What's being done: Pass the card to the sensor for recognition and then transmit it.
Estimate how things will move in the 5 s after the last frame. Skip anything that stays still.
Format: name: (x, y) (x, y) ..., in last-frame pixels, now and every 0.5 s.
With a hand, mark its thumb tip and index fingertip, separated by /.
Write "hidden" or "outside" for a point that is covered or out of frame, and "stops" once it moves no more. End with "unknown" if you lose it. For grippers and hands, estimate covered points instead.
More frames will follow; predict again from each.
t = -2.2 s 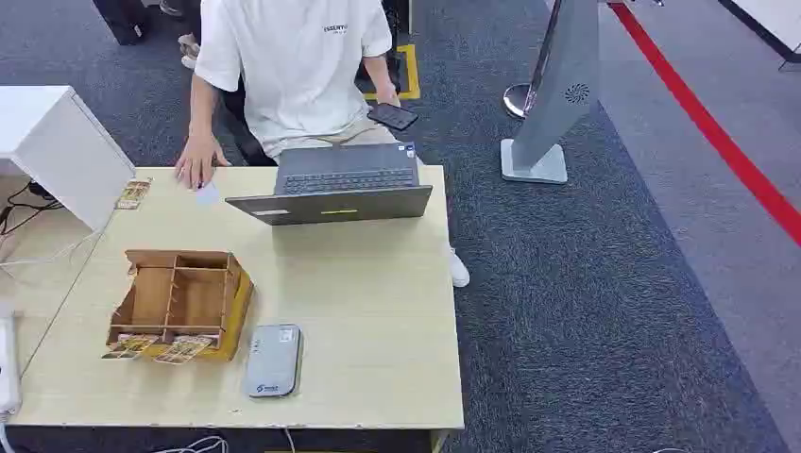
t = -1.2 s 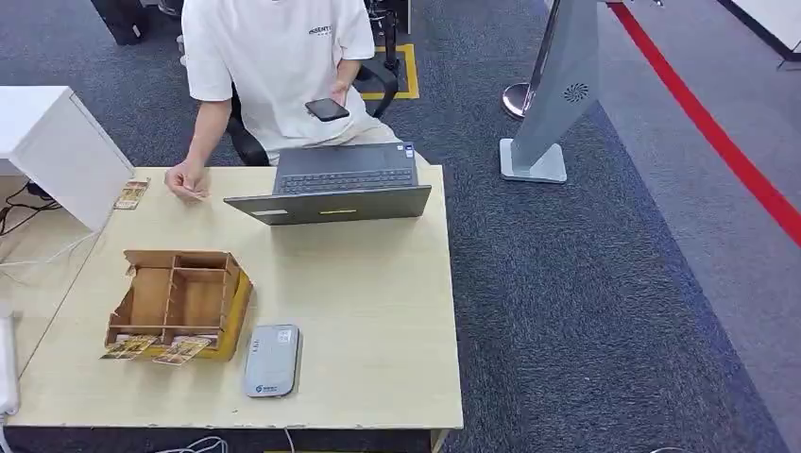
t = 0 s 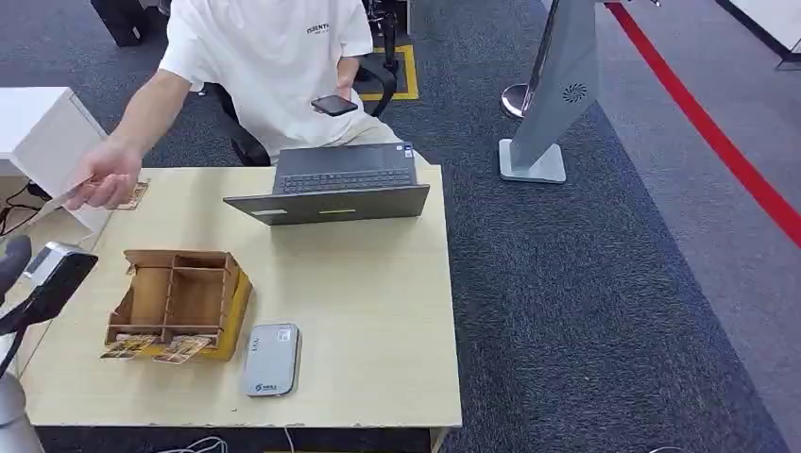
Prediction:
white ID card: (54, 205) (69, 203) (95, 198) (98, 196) (144, 230) (167, 265) (184, 312) (203, 329) (218, 337) (232, 343) (233, 348)
black smartphone: (334, 105) (333, 106) (331, 105) (329, 95) (325, 83) (325, 76) (321, 66) (307, 22) hidden hidden (280, 5)
left robot hand: (21, 239)/(0, 194) (79, 206)/(62, 123) (95, 206)/(93, 152) (100, 203)/(99, 174) (146, 237)/(145, 215) (166, 273)/(165, 254) (182, 319)/(182, 301) (199, 337)/(203, 320) (214, 344)/(220, 326) (228, 349)/(233, 330) (228, 354)/(233, 335)
human hand on the left: (71, 191)/(69, 206) (67, 190)/(70, 206) (94, 187)/(97, 203) (166, 190)/(171, 200) (201, 191)/(209, 199) stops
human hand on the right: (347, 96)/(320, 110) (345, 94)/(319, 111) (340, 89)/(317, 109) (332, 83)/(312, 100) (315, 72)/(307, 89) (310, 70)/(306, 84) (309, 61)/(300, 76) (302, 20)/(287, 27) (296, 1)/(279, 3) (294, 0)/(277, 2) (295, 6)/(262, 25)

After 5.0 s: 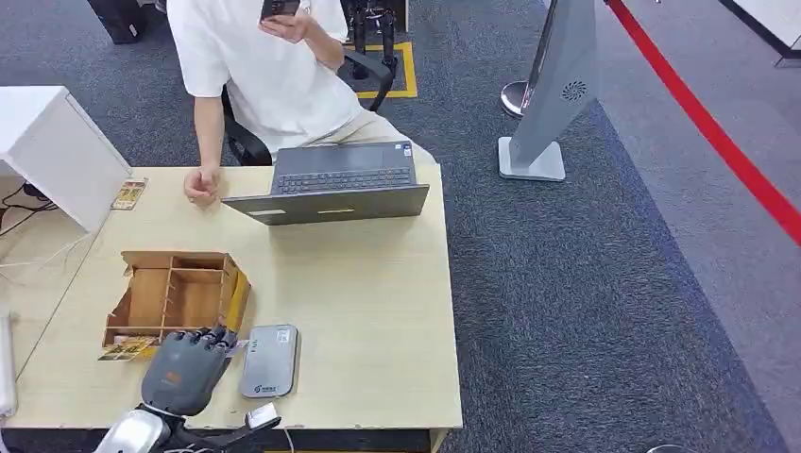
white ID card: (233, 348) (237, 354) (241, 359) (245, 366) (253, 373) (247, 368) (234, 317) (140, 200) (123, 180) (130, 184) (194, 185)
black smartphone: (280, 5) (296, 27) (311, 48) (314, 53) (313, 55) (313, 44) hidden hidden hidden hidden (320, 20)
left robot hand: (228, 354)/(233, 335) (233, 358)/(240, 341) (239, 361)/(248, 347) (243, 367)/(251, 352) (249, 374)/(255, 360) (245, 370)/(254, 357) (232, 323)/(238, 305) (137, 210)/(139, 188) (115, 190)/(113, 166) (129, 196)/(129, 163) (144, 219)/(141, 136)
human hand on the left: (202, 191)/(210, 201) (204, 191)/(211, 201) (206, 191)/(213, 200) (207, 191)/(214, 199) (208, 190)/(215, 196) (209, 190)/(217, 198) (210, 191)/(218, 196) (184, 181)/(191, 191) (125, 171)/(130, 185) (134, 176)/(136, 191) (195, 181)/(204, 189)
human hand on the right: (295, 6)/(262, 25) (310, 26)/(278, 47) (324, 46)/(293, 68) (326, 50)/(296, 72) (325, 51)/(294, 73) (319, 36)/(290, 50) (293, 0)/(275, 2) (292, 0)/(277, 0) (303, 0)/(289, 0) (302, 0)/(284, 6) (329, 21)/(303, 43)

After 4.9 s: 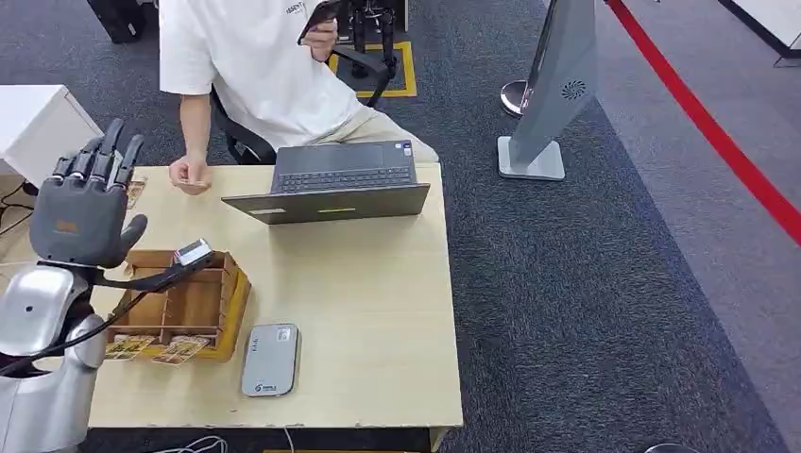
white ID card: (193, 185) (200, 186) (208, 176) (203, 181) (202, 184) (203, 188) (204, 191) (195, 186) stops
black smartphone: (320, 18) (318, 28) (317, 29) (313, 19) (318, 29) (323, 44) (329, 59) (315, 61) stops
left robot hand: (141, 219)/(139, 136) (153, 218)/(148, 136) (184, 342)/(195, 284) (181, 378)/(196, 317) (169, 388)/(186, 326) (156, 392)/(172, 328) (143, 395)/(159, 330) (188, 389)/(203, 328) (194, 385)/(206, 323) (188, 383)/(199, 319) (174, 378)/(183, 314)
human hand on the right: (329, 19)/(303, 41) (328, 29)/(303, 51) (328, 31)/(303, 53) (321, 24)/(295, 42) (323, 30)/(298, 47) (327, 40)/(305, 55) (332, 50)/(312, 64) (319, 53)/(297, 68) (317, 56)/(298, 70) stops

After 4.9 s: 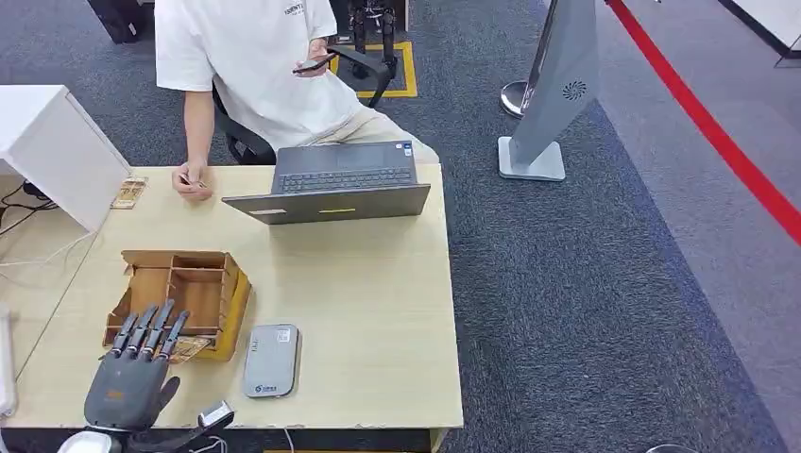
white ID card: (194, 183) (194, 183) (194, 183) (193, 185) (197, 187) (208, 198) stops
yellow printed card: (183, 349) (183, 349) (182, 354) (178, 353) (173, 334) (194, 320) (196, 323) (189, 313) (140, 182) stops
black smartphone: (314, 64) (314, 65) (314, 65) (314, 66) (313, 67) (313, 73) (324, 91) (337, 96) (340, 97) (338, 92) (339, 84)
left robot hand: (175, 379)/(185, 313) (168, 373)/(173, 318) (163, 362)/(164, 345) (162, 362)/(162, 345) (152, 347)/(151, 330) (166, 344)/(166, 327) (166, 348)/(168, 329) (155, 343)/(159, 319) (122, 203)/(120, 182) (117, 189)/(113, 162) (116, 195)/(106, 153)
human hand on the left: (194, 180)/(204, 191) (193, 180)/(204, 191) (192, 180)/(203, 191) (183, 179)/(193, 199) (198, 187)/(194, 202) (208, 175)/(200, 194) (192, 196)/(212, 230) (193, 188)/(224, 233) (169, 158)/(209, 209) (133, 167)/(145, 180) (134, 170)/(146, 184)
human hand on the right: (314, 59)/(297, 71) (313, 59)/(297, 73) (313, 59)/(297, 73) (313, 60)/(297, 74) (313, 60)/(297, 75) (317, 61)/(297, 79) (333, 83)/(310, 96) (345, 86)/(323, 101) (349, 88)/(325, 102) (346, 83)/(322, 97) (344, 73)/(324, 89)

